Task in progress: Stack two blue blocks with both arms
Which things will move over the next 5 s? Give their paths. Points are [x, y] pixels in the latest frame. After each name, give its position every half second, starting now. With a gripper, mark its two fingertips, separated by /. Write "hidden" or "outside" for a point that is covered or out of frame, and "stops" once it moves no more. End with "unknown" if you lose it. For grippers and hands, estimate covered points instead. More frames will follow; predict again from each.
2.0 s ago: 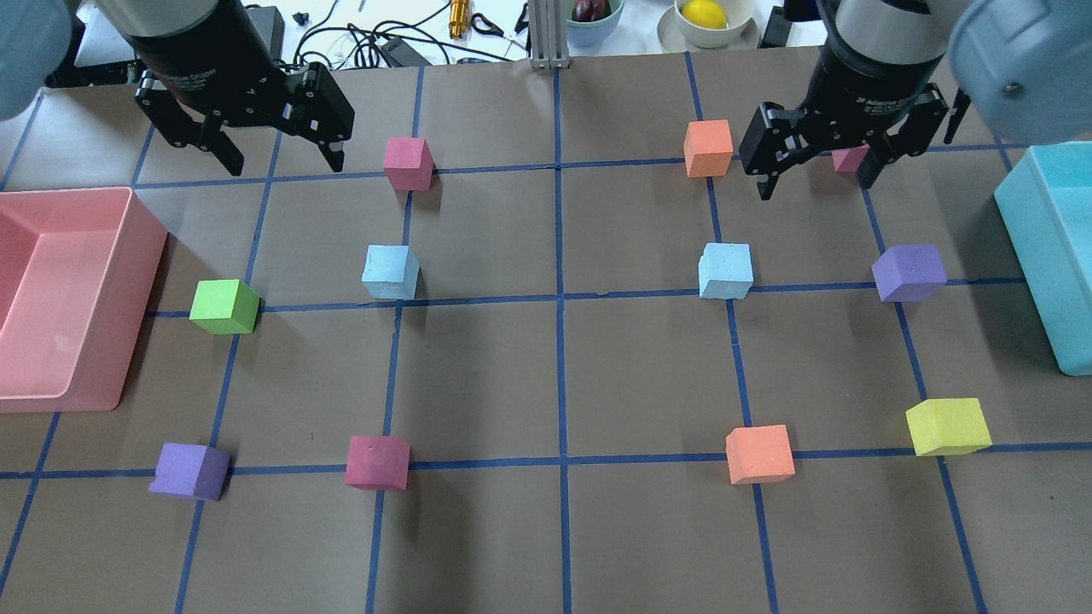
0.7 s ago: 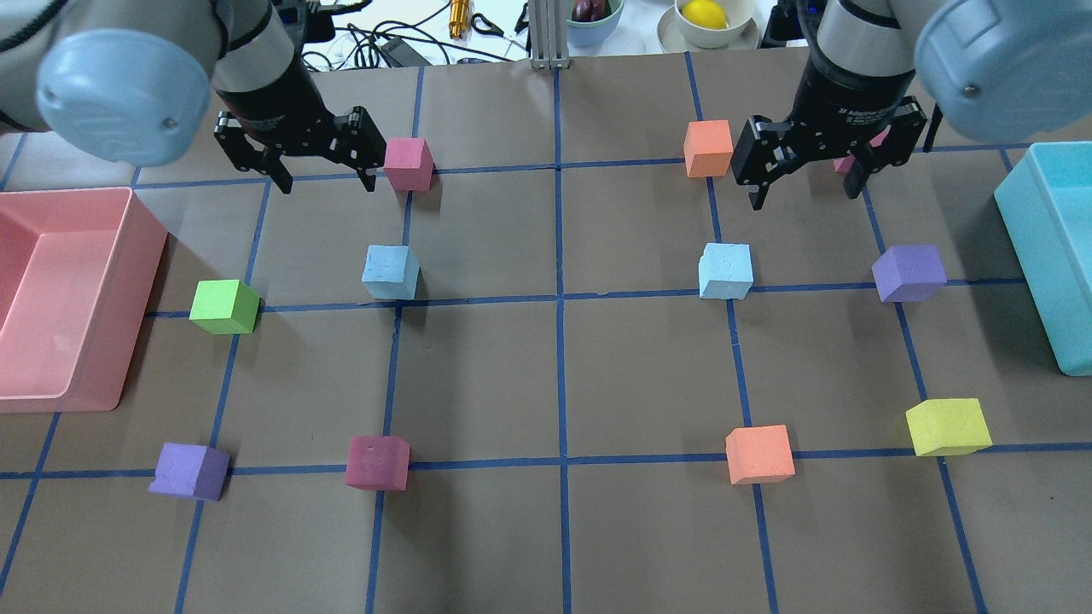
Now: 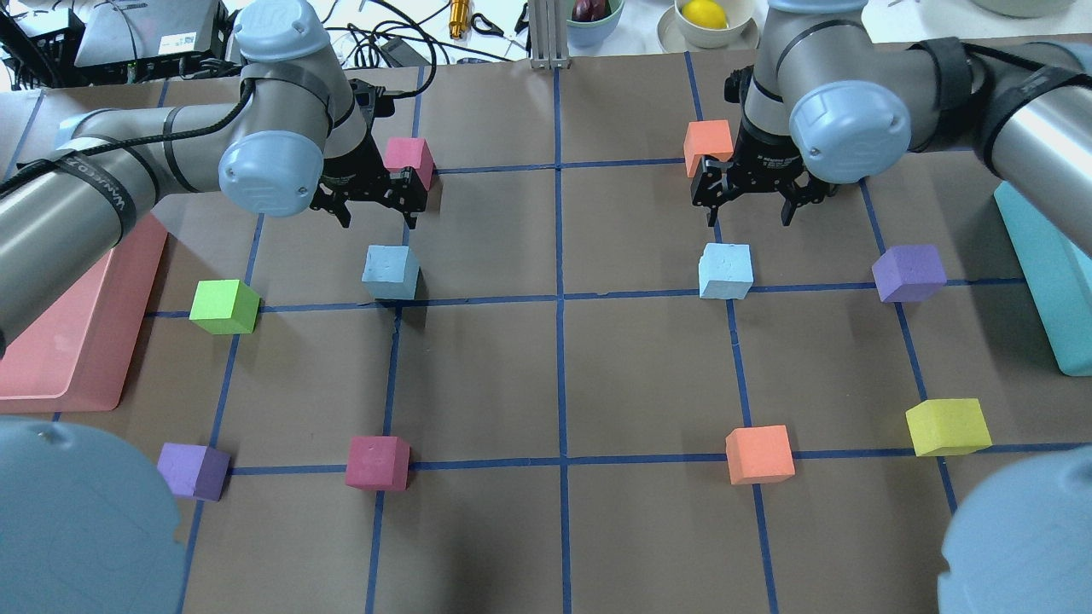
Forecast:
light blue block: [391, 273] [391, 273] [391, 273] [393, 270] [393, 265] [387, 255] [381, 245] [382, 242] [396, 244] [439, 256] [515, 285]
light blue block: [725, 269] [725, 269] [725, 269] [693, 260] [657, 261] [614, 300] [572, 338] stops
robot's left gripper: [351, 224]/[412, 225] [359, 247]/[417, 249] [363, 263]/[419, 265] [378, 268]/[414, 269] [381, 260]/[413, 261] [372, 247]/[404, 248] [367, 238]/[400, 239] [366, 235]/[400, 236] [373, 237]/[407, 238] [420, 244]/[455, 245] [503, 280]/[539, 279]
robot's right gripper: [714, 220]/[782, 220] [703, 255]/[764, 257] [700, 265]/[754, 268] [696, 243]/[732, 246] [626, 255]/[662, 257] [559, 306]/[596, 308] [553, 332]/[589, 335] [541, 330]/[600, 333] [559, 296]/[622, 302] [653, 235]/[723, 237] [741, 211]/[821, 210]

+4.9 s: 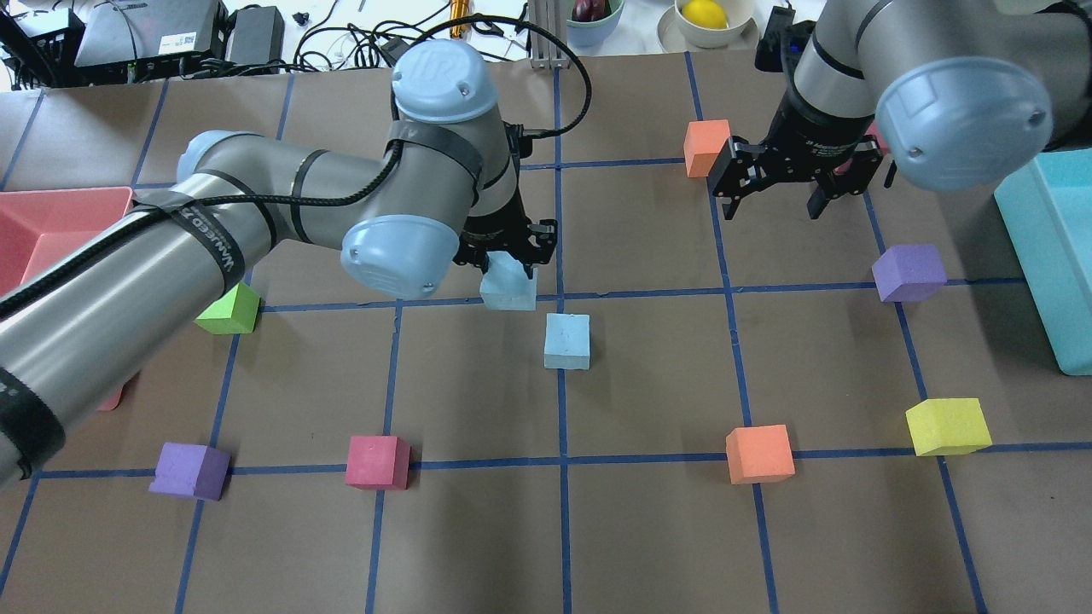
light blue block: [508, 280] [551, 311] [564, 323] stops
robot's left gripper: [491, 273]/[527, 273] [536, 306]/[574, 304] [550, 320]/[587, 320] [551, 318]/[587, 318] [551, 317]/[587, 317] [552, 314]/[589, 315] [545, 310]/[595, 310] [520, 290]/[587, 291] [417, 244]/[488, 247] [277, 202]/[358, 205] [217, 176]/[304, 184]
robot's right gripper: [730, 212]/[808, 212] [772, 186]/[859, 181] [763, 158]/[853, 155] [763, 159]/[853, 157] [766, 167]/[856, 165] [767, 176]/[858, 173] stops

